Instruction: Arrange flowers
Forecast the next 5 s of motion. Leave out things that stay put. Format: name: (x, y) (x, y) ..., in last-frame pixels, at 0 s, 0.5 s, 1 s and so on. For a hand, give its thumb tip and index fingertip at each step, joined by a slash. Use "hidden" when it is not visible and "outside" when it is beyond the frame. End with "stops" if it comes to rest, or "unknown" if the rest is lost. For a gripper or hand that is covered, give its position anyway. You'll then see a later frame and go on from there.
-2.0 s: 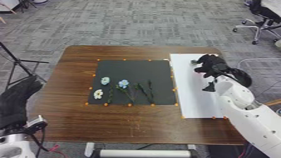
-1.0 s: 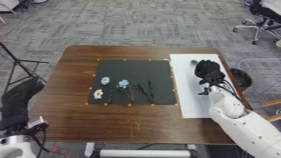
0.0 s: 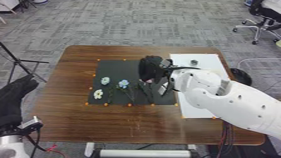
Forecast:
pink flower: (147, 80) (132, 79) (133, 79) (132, 83) (129, 80) stops
large cream-white flower: (214, 72) (214, 72) (214, 72) (214, 72) (214, 72) hidden (214, 72) (214, 72) (214, 72) (185, 63) (161, 61)
left robot hand: (37, 83)/(32, 75) (53, 79)/(49, 70) (53, 74)/(48, 66) (50, 79)/(45, 70) (49, 81)/(44, 72) (49, 83)/(44, 74) (53, 83)/(48, 75) stops
right robot hand: (145, 80)/(141, 78) (130, 79)/(125, 76) (132, 79)/(128, 77) (133, 80)/(128, 78) (134, 75)/(133, 66) (177, 60)/(176, 43) (209, 64)/(214, 52) (210, 69)/(214, 60) (212, 75)/(213, 69) (185, 64)/(186, 59) (161, 62)/(161, 56)

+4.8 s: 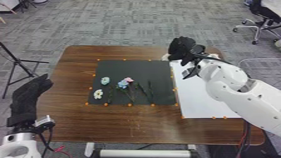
large cream-white flower: (168, 57) (149, 67) (141, 74) (148, 77) (152, 78) stops
dark blue-grey flower: hidden hidden (194, 62) (194, 62) (194, 62) (194, 62) (194, 62) (194, 62) (192, 60) (188, 56) (175, 67)
right robot hand: (169, 58)/(169, 53) (149, 67)/(149, 62) (140, 74)/(139, 69) (148, 78)/(147, 72) (153, 77)/(151, 71) (157, 73)/(157, 67) (170, 71)/(172, 64) (184, 69)/(186, 61) (188, 65)/(189, 58) (187, 60)/(185, 55) (175, 69)/(173, 64)

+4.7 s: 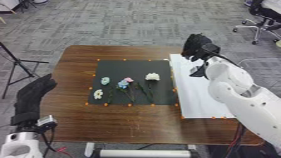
dark blue-grey flower: (186, 54) (168, 75) (159, 85) (156, 87) (154, 90) stops
left robot hand: (56, 83)/(51, 74) (57, 83)/(52, 74) (58, 82)/(53, 73) (58, 82)/(53, 73) (59, 82)/(55, 73) (63, 82)/(60, 75) (60, 80)/(57, 72) (62, 81)/(54, 70) (68, 86)/(60, 73) (68, 89)/(58, 72) (67, 88)/(57, 73)
right robot hand: (187, 58)/(183, 54) (167, 77)/(166, 72) (159, 80)/(159, 75) (158, 74)/(160, 69) (163, 68)/(165, 62) (189, 62)/(192, 53) (194, 70)/(197, 60) (197, 73)/(199, 66) (199, 74)/(201, 67) (200, 73)/(200, 67) (201, 72)/(200, 65)

